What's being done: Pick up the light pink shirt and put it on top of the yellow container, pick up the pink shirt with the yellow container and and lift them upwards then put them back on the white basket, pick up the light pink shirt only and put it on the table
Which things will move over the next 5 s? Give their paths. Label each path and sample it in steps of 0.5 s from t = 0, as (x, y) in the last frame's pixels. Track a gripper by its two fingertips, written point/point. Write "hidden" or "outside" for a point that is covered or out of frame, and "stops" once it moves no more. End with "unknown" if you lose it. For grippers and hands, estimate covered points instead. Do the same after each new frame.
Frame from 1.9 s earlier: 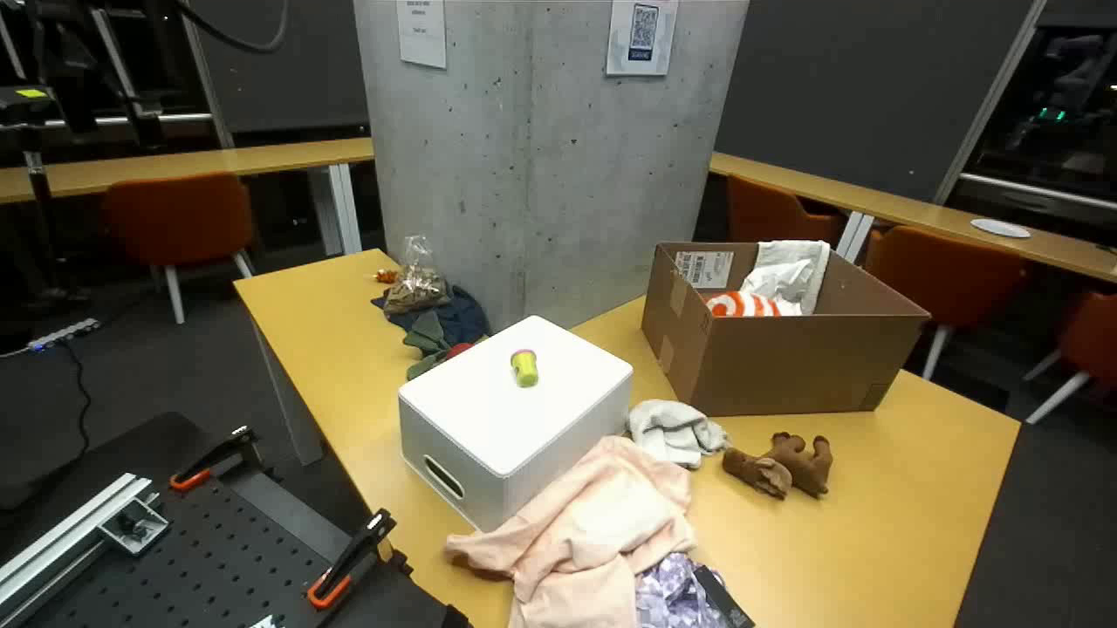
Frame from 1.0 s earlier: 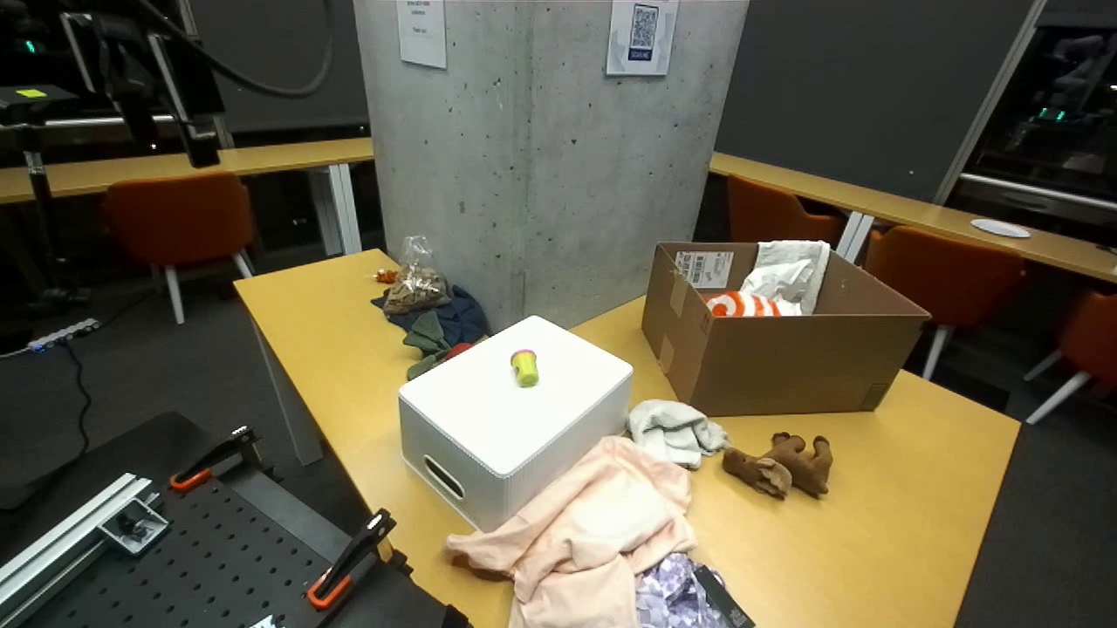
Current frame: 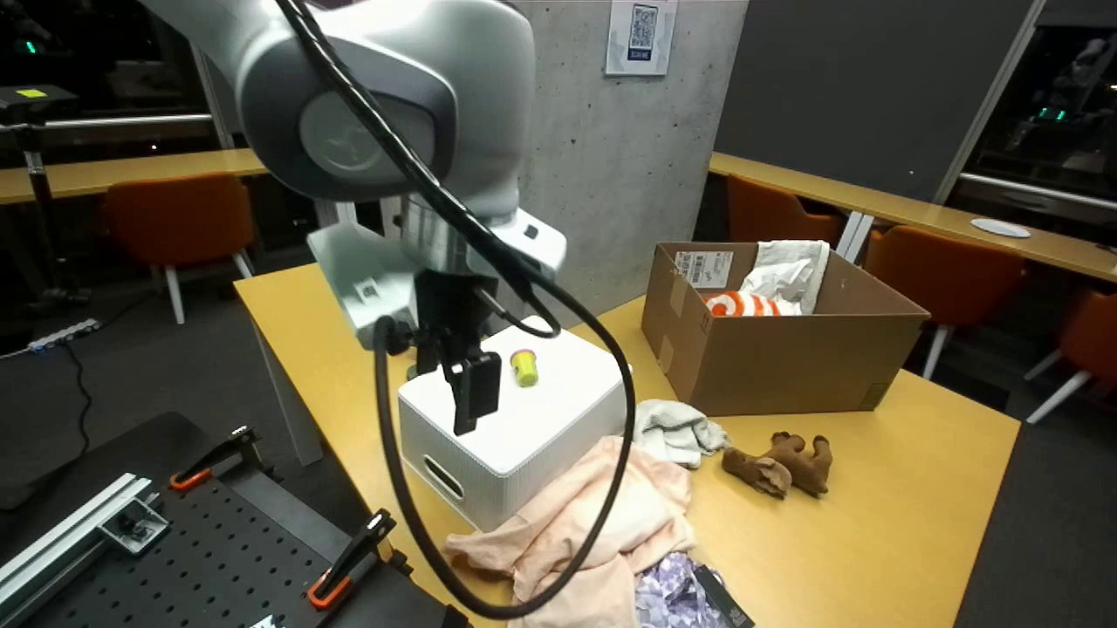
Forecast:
light pink shirt: (585, 537) (585, 537) (585, 537) (585, 537) (585, 538) (585, 540) (585, 541) (585, 542) (593, 541) (574, 480) (555, 419)
gripper: (462, 425)/(426, 372) (521, 535)/(488, 470) (579, 585)/(548, 519) (593, 597)/(566, 536) (600, 569)/(576, 515) (587, 563)/(565, 513) (583, 557)/(574, 535) (602, 526)/(601, 525) (638, 493)/(637, 491) (686, 373)/(685, 372) (599, 262)/(598, 262)

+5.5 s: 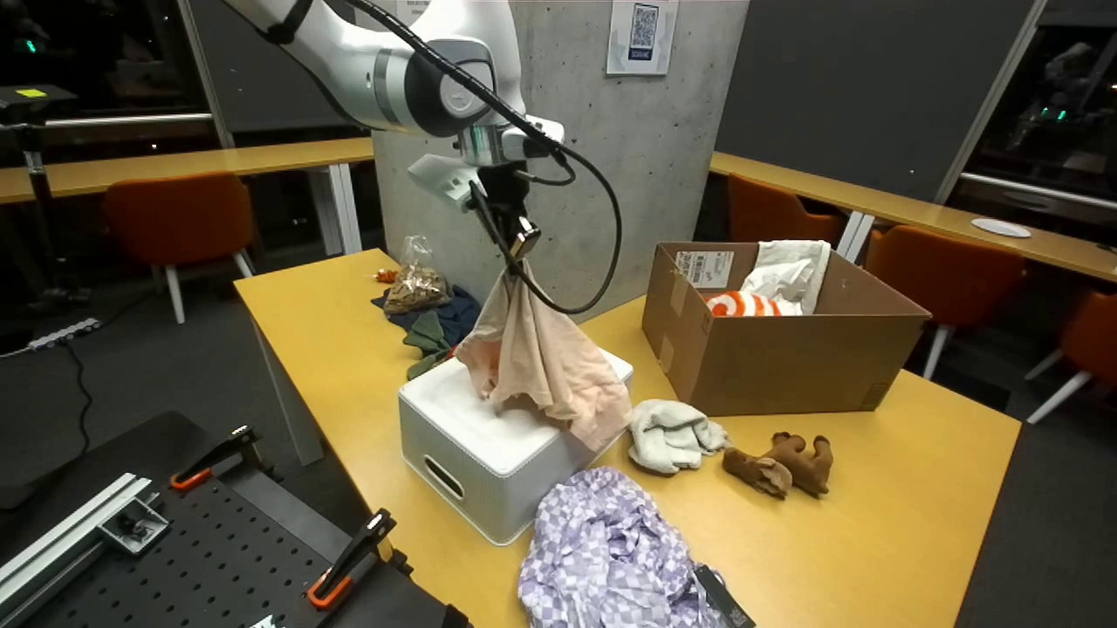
light pink shirt: (538, 363) (538, 369) (538, 376) (538, 380) (538, 380) (538, 381) (538, 386) (538, 388) (540, 387) stops
gripper: (518, 272)/(517, 271) (512, 298)/(501, 290) (542, 340)/(504, 315) (548, 378)/(501, 351) (560, 381)/(516, 359) (555, 375)/(513, 356) (538, 378)/(498, 361) (537, 385)/(499, 369) (530, 383)/(513, 375) (531, 381)/(524, 377) (547, 374)/(521, 361)

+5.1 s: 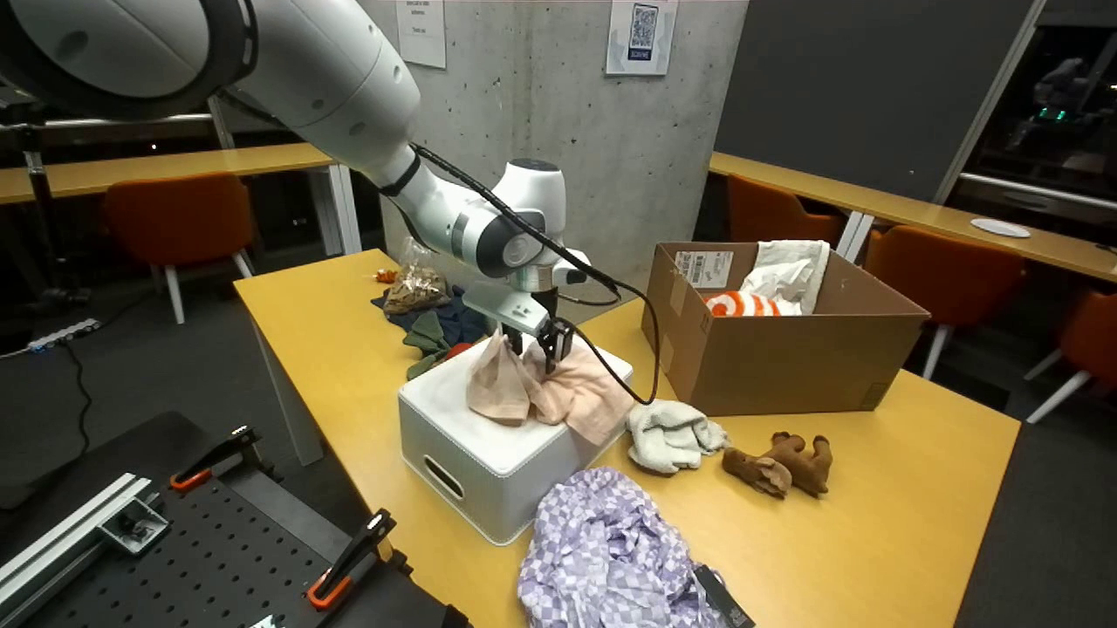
light pink shirt: (548, 386) (548, 385) (548, 384) (548, 384) (548, 386) (548, 386) (551, 380) (559, 365) (589, 294) (597, 184) (553, 103)
gripper: (549, 371)/(520, 357) (556, 350)/(517, 333) (554, 354)/(515, 339) (559, 359)/(521, 345) (557, 370)/(523, 356) (552, 368)/(532, 360) (552, 366)/(532, 358) (565, 335)/(544, 327) (606, 259)/(581, 253) (617, 126)/(586, 123) (572, 15)/(536, 17)

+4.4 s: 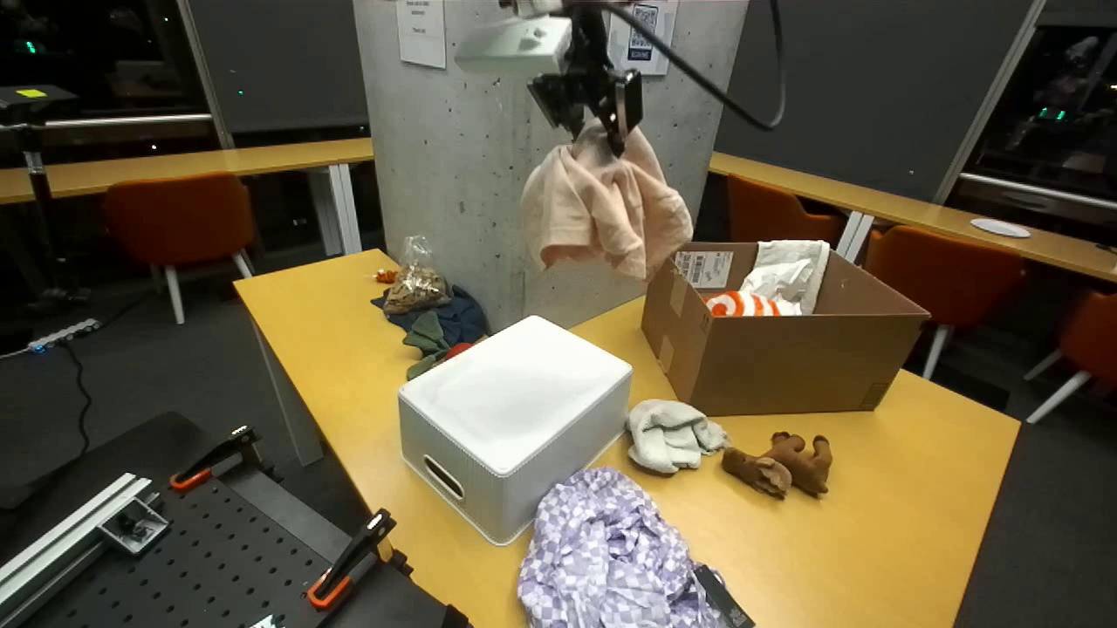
light pink shirt: (606, 206) (561, 98) (517, 176) (489, 271) (479, 348) (487, 388) (497, 402) stops
gripper: (620, 155)/(590, 152) (581, 22)/(545, 24) (541, 95)/(509, 89) (510, 236)/(484, 224) (497, 311)/(474, 299) (512, 360)/(491, 349) (533, 377)/(513, 366) (563, 377)/(524, 357) (556, 394)/(517, 371) (523, 400)/(486, 377) (501, 410)/(472, 391)

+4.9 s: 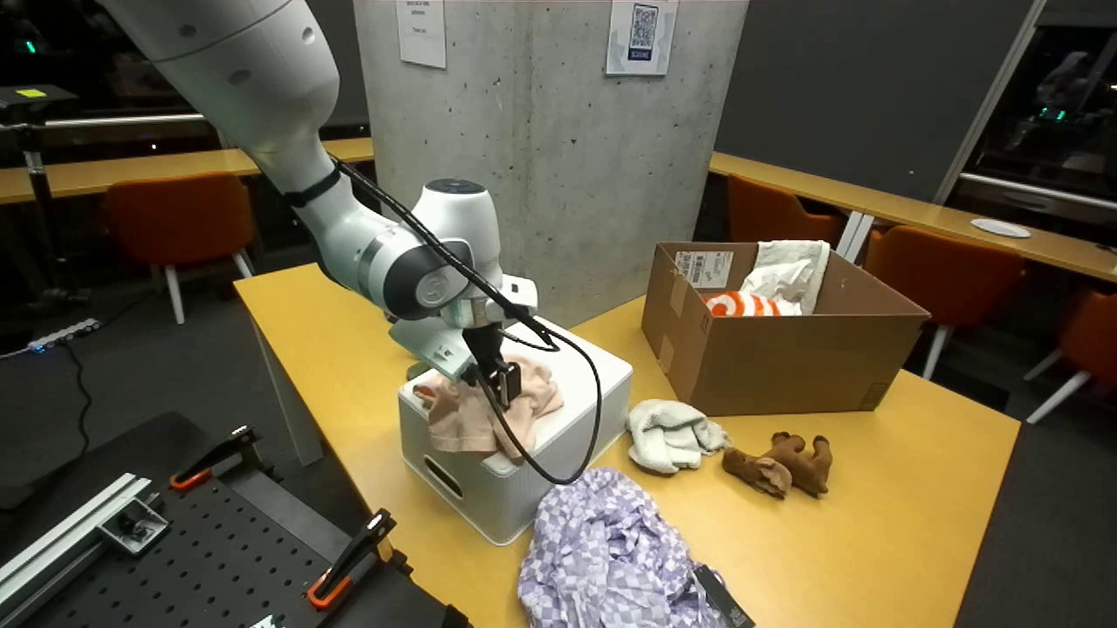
light pink shirt: (490, 408) (492, 410) (523, 374) (557, 336) (590, 317) (610, 365) (618, 448) (631, 477) (644, 507) stops
gripper: (504, 409)/(471, 388) (494, 410)/(483, 402) (515, 373)/(511, 370) (549, 314)/(544, 311) (571, 266)/(566, 264) (593, 334)/(588, 330) (594, 453)/(590, 447) (654, 469)/(649, 463) (656, 429)/(633, 403) (649, 443)/(606, 396) (621, 412)/(576, 367)

